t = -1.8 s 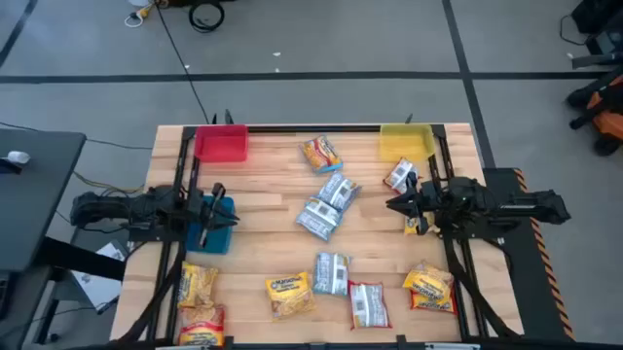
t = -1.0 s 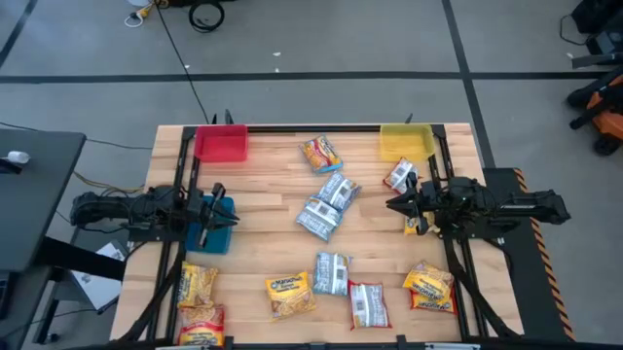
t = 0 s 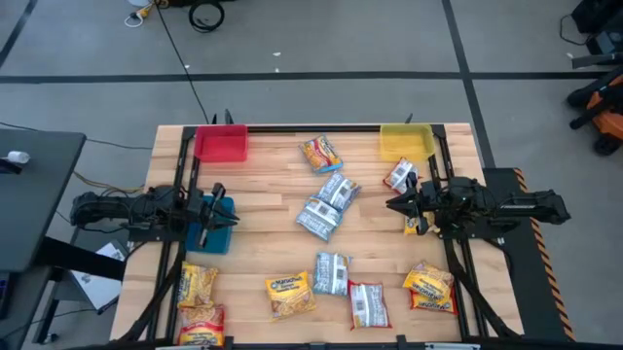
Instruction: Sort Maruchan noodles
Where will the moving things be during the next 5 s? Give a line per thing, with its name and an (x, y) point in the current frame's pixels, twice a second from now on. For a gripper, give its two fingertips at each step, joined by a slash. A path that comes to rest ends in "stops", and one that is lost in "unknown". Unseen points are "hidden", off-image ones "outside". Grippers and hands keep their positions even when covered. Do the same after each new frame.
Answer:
red noodle packet: (401, 176) (401, 176) (401, 176) (401, 176) (401, 176) (401, 176) (401, 176) (400, 178) (399, 180) (377, 186) (362, 191)
light blue noodle packet: (338, 192) (338, 192) (338, 192) (338, 192) (338, 192) (338, 192) (336, 192) (330, 191) (324, 189) stops
robot's right gripper: (386, 205)/(385, 202) (386, 205)/(385, 202) (386, 201)/(385, 198) (395, 178)/(395, 175) (364, 215)/(364, 214) (404, 206)/(404, 199) (410, 188)/(414, 181) (379, 197)/(382, 191) (407, 181)/(411, 175) (370, 192)/(373, 185) (383, 208)/(376, 201)

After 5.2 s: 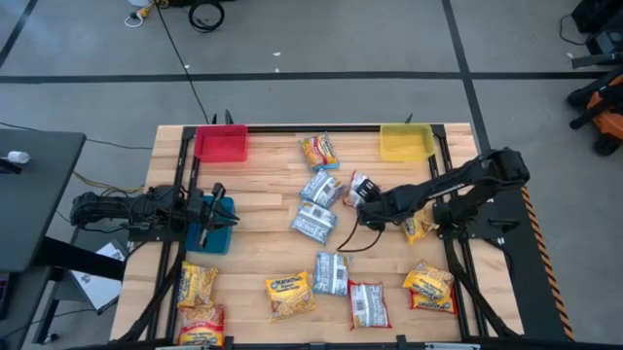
red noodle packet: (362, 191) (361, 188) (350, 186) (378, 146) (396, 134) (392, 140) (391, 140) (390, 138) stops
robot's right gripper: (376, 201)/(369, 195) (371, 203)/(366, 196) (357, 189)/(357, 188) (378, 143)/(378, 143) (394, 127)/(394, 127) (391, 133)/(391, 133) (390, 128)/(391, 128) (407, 131)/(413, 127) (393, 146)/(398, 142) (389, 154)/(392, 149) (363, 251)/(360, 242)

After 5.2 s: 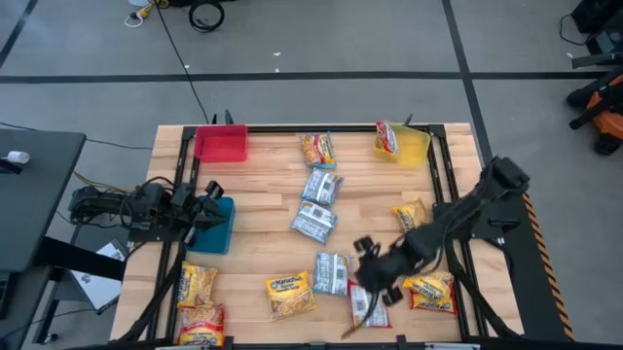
red noodle packet: (369, 305) (369, 305) (369, 304) (364, 292) (371, 283) (365, 241) (362, 216) (369, 220) (370, 222) (372, 221) (373, 216)
robot's right gripper: (364, 284)/(358, 273) (366, 308)/(355, 298) (358, 307)/(353, 303) (360, 287)/(360, 287) (377, 279)/(377, 279) (369, 237)/(369, 237) (369, 213)/(369, 213) (373, 214)/(373, 214) (378, 239)/(369, 232) (379, 234)/(367, 228) (368, 229)/(366, 227)

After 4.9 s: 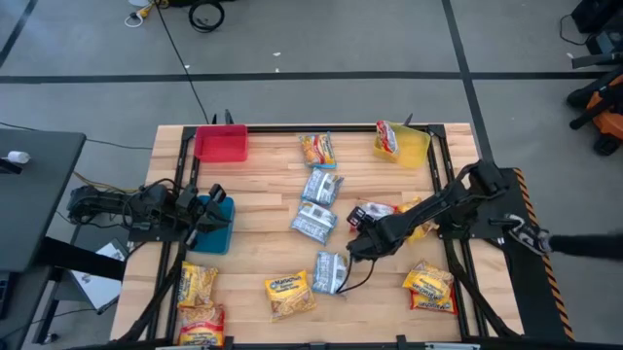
red noodle packet: (386, 138) (386, 138) (386, 138) (385, 137) (385, 137) (381, 146) (373, 154) (373, 153) (372, 153) (370, 154) (360, 161)
red noodle packet: (373, 219) (375, 207) (382, 181) (388, 155) (395, 129) (393, 139) (386, 148) (388, 154) (385, 154) (384, 155) (374, 162)
yellow plastic bin: (402, 144) (402, 144) (402, 145) (401, 146) (401, 148) (397, 156) (389, 159) (389, 158) (390, 158) (389, 160) (380, 167)
robot's left gripper: (232, 222)/(230, 225) (232, 222)/(230, 225) (232, 222)/(230, 225) (230, 221)/(228, 224) (229, 216)/(226, 219) (229, 216)/(226, 219) (240, 213)/(239, 216) (268, 200)/(267, 203) (298, 185)/(298, 188) (322, 169)/(323, 171) (345, 175)/(346, 178)
robot's right gripper: (370, 230)/(365, 226) (362, 201)/(362, 201) (395, 128)/(395, 128) (401, 128)/(401, 128) (404, 122)/(404, 122) (395, 137)/(395, 137) (386, 139)/(388, 138) (386, 147)/(392, 139) (384, 163)/(391, 151) (404, 164)/(413, 150) (389, 162)/(397, 149)

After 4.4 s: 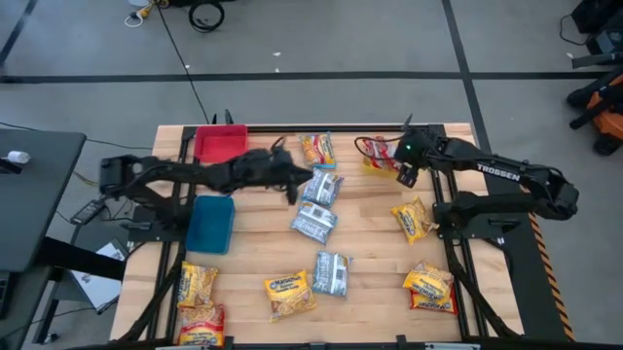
red noodle packet: (372, 153) (362, 160) (352, 167) (345, 173) (344, 174) (344, 175) (342, 175) stops
red noodle packet: (386, 154) (376, 161) (366, 168) (358, 174) stops
yellow plastic bin: (390, 158) (381, 165) (372, 172) (365, 178) (364, 179) (363, 180) stops
yellow noodle packet: (428, 282) (428, 282) (428, 282) (428, 282) (428, 282) (428, 282) (428, 282) (428, 282) (428, 278) (428, 267) (428, 257)
robot's left gripper: (315, 172)/(316, 175) (345, 172)/(346, 175) (331, 174)/(331, 177) (336, 187)/(336, 190) (337, 185)/(338, 188) (336, 188)/(337, 191) (343, 178)/(344, 181) (342, 176)/(343, 179) (332, 190)/(333, 193) (332, 193)/(332, 196) (334, 197)/(335, 200)
robot's right gripper: (403, 165)/(411, 151) (392, 162)/(400, 149) (376, 175)/(378, 161) (372, 187)/(370, 174) (358, 188)/(357, 175) (367, 187)/(367, 174) (362, 186)/(363, 173) (365, 184)/(365, 171) (389, 229)/(384, 215) (413, 298)/(405, 283) (442, 293)/(438, 277)

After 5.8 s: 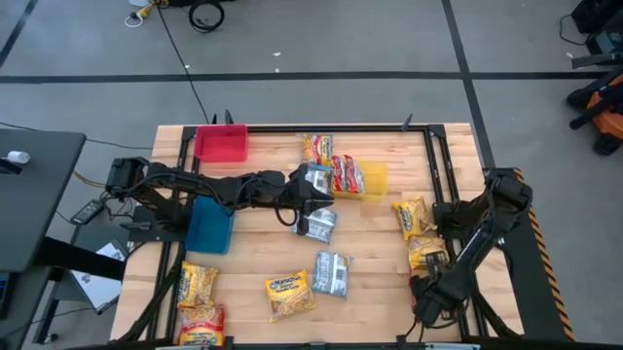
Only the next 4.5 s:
red noodle packet: (431, 292) (395, 278) (380, 276) (371, 272) (378, 256) (388, 215) (386, 183) (374, 179) (367, 179) (366, 176)
yellow noodle packet: (413, 218) (412, 205) stops
yellow noodle packet: (427, 253) (400, 236) (390, 229) (385, 225) stops
robot's left gripper: (334, 198)/(334, 202) (334, 198)/(334, 202) (333, 199)/(333, 203) (333, 205)/(333, 209) (320, 190)/(320, 194) (308, 189)/(309, 192) (310, 170)/(311, 173) (321, 178)/(322, 181) (333, 186)/(333, 189) (330, 188)/(330, 191)
robot's right gripper: (449, 295)/(445, 279) (412, 273)/(401, 262) (398, 298)/(389, 286) (387, 289)/(380, 277) (385, 269)/(385, 269) (390, 215)/(390, 215) (394, 179)/(394, 179) (373, 188)/(373, 188) (357, 183)/(357, 182) (363, 179)/(363, 178)

